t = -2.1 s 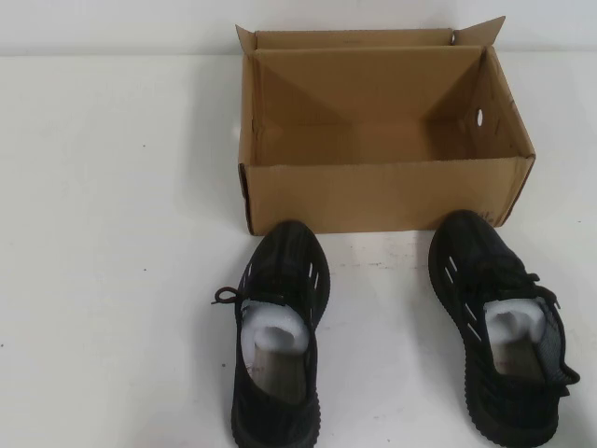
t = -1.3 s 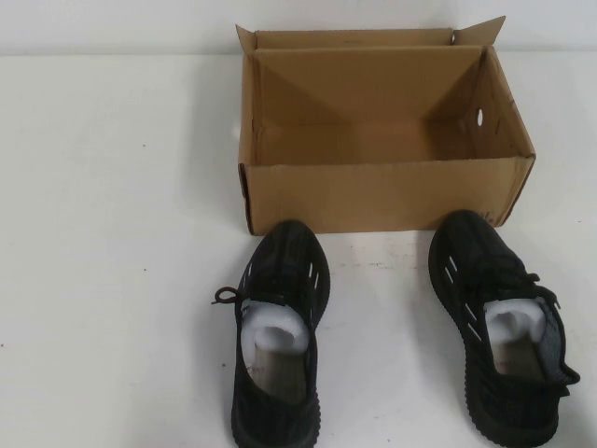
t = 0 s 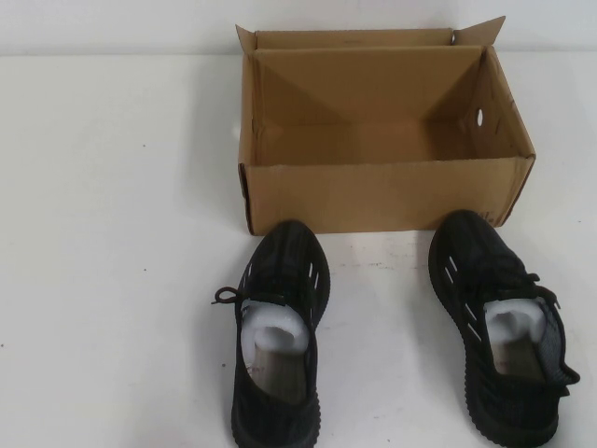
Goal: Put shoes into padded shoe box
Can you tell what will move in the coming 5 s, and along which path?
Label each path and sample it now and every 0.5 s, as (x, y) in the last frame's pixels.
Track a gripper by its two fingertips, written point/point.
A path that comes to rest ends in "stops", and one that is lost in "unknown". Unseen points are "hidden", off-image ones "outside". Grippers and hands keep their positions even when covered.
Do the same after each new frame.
black sneaker with white stripes: (500, 329) (500, 329) (500, 329) (500, 329) (500, 329) (500, 329) (500, 329) (500, 329) (507, 332) (553, 329) (530, 294)
robot's right gripper: outside outside (586, 287)/(586, 286) (532, 327)/(535, 286) (523, 315)/(524, 280) (518, 314)/(517, 285) (517, 311)/(516, 290) (517, 302)/(516, 299) (527, 293)/(527, 291) outside outside

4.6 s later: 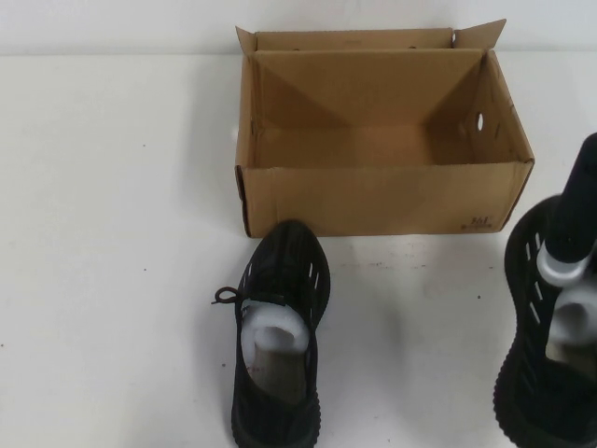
black sneaker with white stripes: (562, 329) (522, 285) (481, 242) (446, 196) (419, 145) (392, 94) (387, 90) (385, 96) (382, 103) (381, 115) (384, 119)
robot's right gripper: outside outside (553, 225)/(555, 225) (484, 144)/(486, 144) (418, 11)/(420, 11) (400, 23)/(401, 23) (395, 33)/(397, 33) (389, 47)/(390, 47) (386, 50)/(387, 51) (381, 65)/(382, 65) (379, 70)/(380, 70)

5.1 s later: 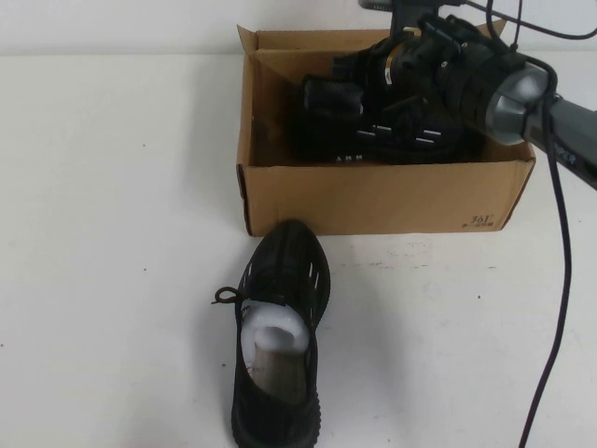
robot's right gripper: (377, 75)/(378, 76) (374, 81)/(376, 81) (361, 77)/(390, 81) (408, 33)/(421, 33) (528, 81)/(528, 81) outside outside outside outside outside outside

